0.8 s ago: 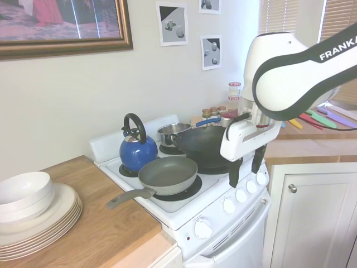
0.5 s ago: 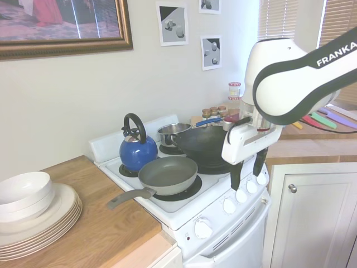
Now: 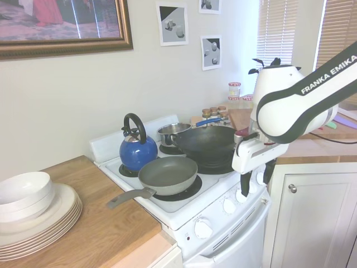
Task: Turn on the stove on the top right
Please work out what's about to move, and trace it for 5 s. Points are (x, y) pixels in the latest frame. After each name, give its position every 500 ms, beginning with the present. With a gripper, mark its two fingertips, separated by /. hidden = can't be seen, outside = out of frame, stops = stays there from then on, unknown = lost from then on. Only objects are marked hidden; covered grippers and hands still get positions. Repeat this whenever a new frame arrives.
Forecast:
gripper: (264, 182)/(247, 192) (270, 184)/(253, 193) (267, 185)/(251, 194) (264, 186)/(255, 191) (261, 184)/(258, 186) (259, 183)/(259, 183) (255, 184)/(255, 184) (255, 184)/(255, 184) (254, 177)/(254, 177) (254, 181)/(254, 181) (251, 182)/(251, 182)

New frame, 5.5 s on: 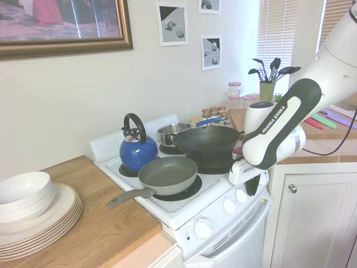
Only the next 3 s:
gripper: (250, 194)/(250, 194) (252, 195)/(252, 195) (250, 196)/(250, 196) (253, 197)/(253, 197) (258, 198)/(257, 198) (262, 195)/(254, 200) (266, 194)/(251, 204)

